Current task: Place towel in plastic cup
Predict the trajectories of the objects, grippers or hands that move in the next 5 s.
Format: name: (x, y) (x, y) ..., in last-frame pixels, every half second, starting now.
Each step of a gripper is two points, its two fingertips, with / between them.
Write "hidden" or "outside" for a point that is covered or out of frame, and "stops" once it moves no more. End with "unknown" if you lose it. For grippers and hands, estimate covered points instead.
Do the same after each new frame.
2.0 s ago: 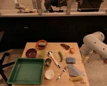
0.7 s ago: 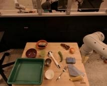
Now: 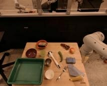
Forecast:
robot's right gripper: (83, 63)/(80, 50) (81, 63)/(81, 51) (79, 63)/(80, 51) (77, 65)/(78, 53) (76, 67)/(78, 56) (75, 70)/(77, 59) (75, 72)/(76, 61) (74, 73)/(77, 63) (73, 75)/(76, 65) (71, 77)/(74, 66) (70, 75)/(73, 65)

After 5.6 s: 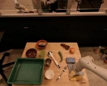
blue-gray towel: (74, 71) (75, 72) (76, 72) (77, 71) (77, 67) (74, 63) (71, 62) (70, 61) (67, 60) (62, 58) (57, 57)
robot's right gripper: (70, 75)/(73, 66) (71, 72)/(72, 69) (72, 71)/(72, 71) (73, 69)/(73, 69) (72, 67)/(72, 66) (69, 62)/(69, 62) (66, 61)/(66, 60) (66, 61)/(66, 60) (61, 60)/(61, 59) (57, 58)/(57, 57) (53, 56)/(53, 55)

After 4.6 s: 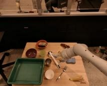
blue-gray towel: (61, 58) (57, 56) (52, 55) (50, 55) (49, 54) (46, 53) (44, 52) (41, 51) (38, 51) (37, 50) (37, 49)
robot's right gripper: (56, 57)/(56, 57) (51, 56)/(51, 55) (47, 55)/(47, 54) (47, 55)/(47, 54) (46, 53)/(46, 52) (43, 52)/(43, 51) (40, 51)/(41, 50) (37, 50)/(37, 50) (33, 50)/(34, 49) (32, 49)/(33, 48) (33, 48)/(33, 47)

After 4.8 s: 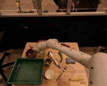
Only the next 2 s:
blue-gray towel: (37, 49) (37, 49) (38, 49) (40, 49) (42, 49)
robot's right gripper: (32, 48)/(33, 48) (33, 48)/(33, 47) (34, 47)/(34, 47) (36, 48)/(36, 47) (39, 47)/(39, 47)

